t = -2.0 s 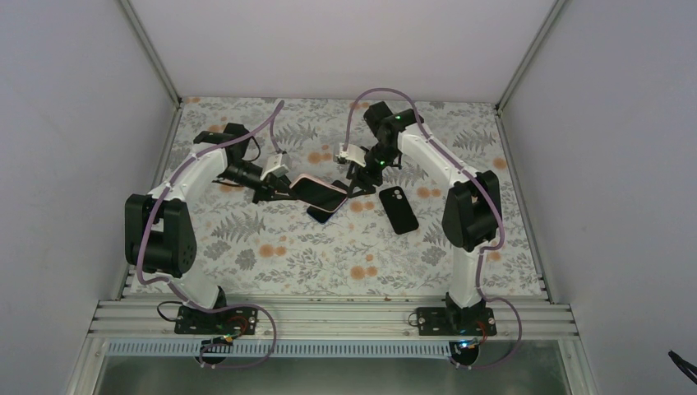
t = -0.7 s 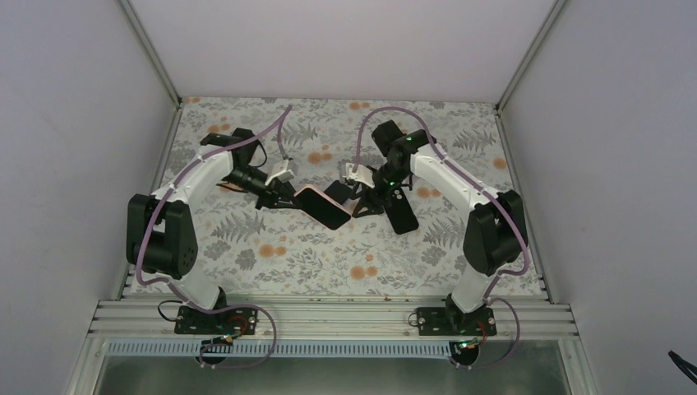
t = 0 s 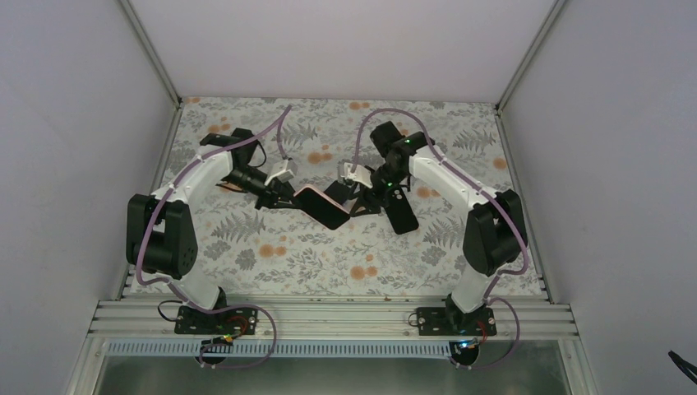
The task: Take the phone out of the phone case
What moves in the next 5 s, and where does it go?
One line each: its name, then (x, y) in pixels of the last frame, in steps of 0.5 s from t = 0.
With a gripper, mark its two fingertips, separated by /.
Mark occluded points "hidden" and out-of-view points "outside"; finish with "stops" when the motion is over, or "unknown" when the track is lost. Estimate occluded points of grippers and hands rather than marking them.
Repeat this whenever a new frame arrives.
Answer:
black phone: (322, 207) (322, 207) (322, 207) (319, 207) (319, 205) (315, 210) (306, 213) (302, 205) (311, 179) (331, 145) (347, 105)
pink phone case: (322, 207) (322, 207) (322, 207) (319, 206) (319, 205) (315, 210) (306, 213) (302, 204) (311, 178) (331, 144) (348, 105)
robot's left gripper: (301, 203)/(301, 205) (301, 203)/(300, 205) (301, 203)/(300, 205) (299, 204)/(298, 207) (300, 202)/(299, 205) (298, 207)/(298, 210) (288, 205)/(288, 207) (286, 194)/(287, 196) (286, 163)/(291, 184) (274, 128)/(287, 161) (327, 119)/(347, 150)
robot's right gripper: (352, 215)/(351, 198) (354, 216)/(352, 199) (352, 219)/(351, 203) (350, 215)/(350, 200) (348, 203)/(351, 189) (337, 220)/(336, 203) (321, 230)/(318, 216) (311, 211)/(311, 198) (305, 201)/(304, 200) (345, 149)/(345, 149) (353, 115)/(355, 115)

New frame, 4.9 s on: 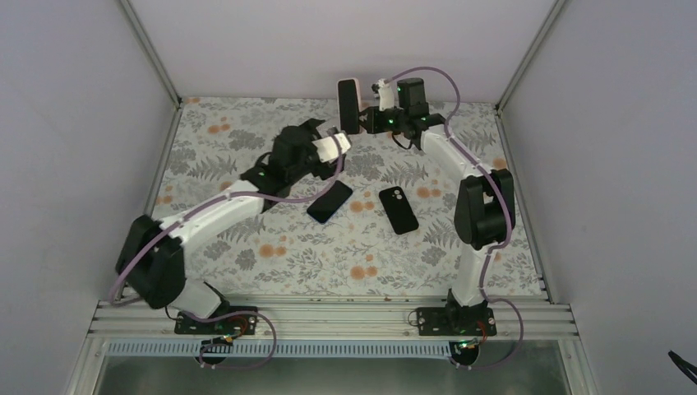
black phone: (348, 106) (338, 99) (338, 98) (343, 92) (342, 90) (346, 86) (347, 79) (345, 82) (346, 106) (347, 126) (349, 137)
pink phone case: (350, 106) (339, 99) (340, 98) (344, 92) (344, 90) (348, 87) (350, 80) (348, 83) (349, 107) (350, 126) (364, 127)
robot's left gripper: (323, 121)/(343, 153) (324, 100)/(350, 125) (322, 103)/(349, 127) (321, 98)/(347, 119) (319, 100)/(335, 112) (326, 100)/(336, 107) (332, 93)/(338, 97) (335, 97)/(338, 99) (336, 126)/(338, 128) (344, 140)/(346, 142) (343, 147)/(344, 150)
robot's right gripper: (356, 118)/(357, 117) (346, 113)/(347, 112) (346, 111)/(347, 110) (349, 106)/(351, 106) (340, 106)/(342, 106) (340, 104)/(342, 104) (343, 96)/(344, 96) (342, 98)/(344, 98) (347, 124)/(348, 124) (353, 137)/(354, 137) (351, 144)/(352, 145)

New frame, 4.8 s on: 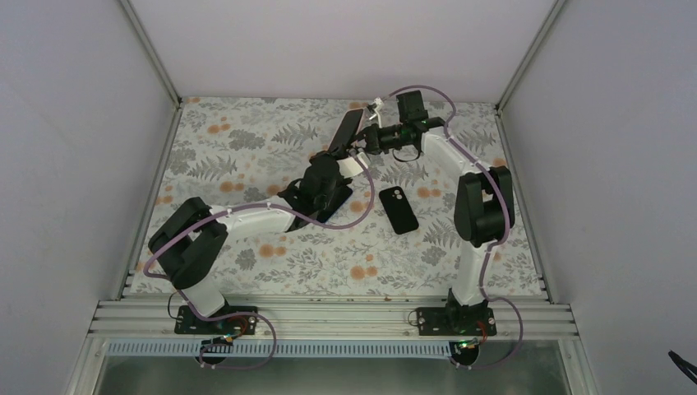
black phone: (345, 133) (356, 144) (337, 159) (293, 177) (274, 191) (277, 197) (284, 201) (288, 202) hidden hidden (289, 205)
pink phone case: (347, 133) (399, 115) (412, 113) (412, 158) (425, 196) (436, 206) (435, 213) (433, 218) stops
black phone case: (399, 210) (399, 210) (399, 210) (399, 210) (401, 211) (408, 215) (413, 217) stops
robot's left gripper: (343, 147)/(344, 149) (343, 152)/(344, 154) (343, 164)/(344, 166) (279, 184)/(279, 186) (270, 199)/(270, 201) (273, 205)/(273, 207) (282, 210)/(283, 215) (289, 205)/(291, 233) (304, 223)/(303, 258) (300, 142)/(312, 177) (289, 151)/(301, 182)
robot's right gripper: (351, 144)/(352, 144) (375, 130)/(376, 131) (405, 122)/(406, 123) (418, 170)/(419, 170) (435, 214)/(436, 214) (444, 221)/(445, 221) (444, 225)/(446, 225) (443, 222)/(450, 222) (454, 201)/(474, 191) (458, 159)/(486, 149) (463, 155)/(495, 148)

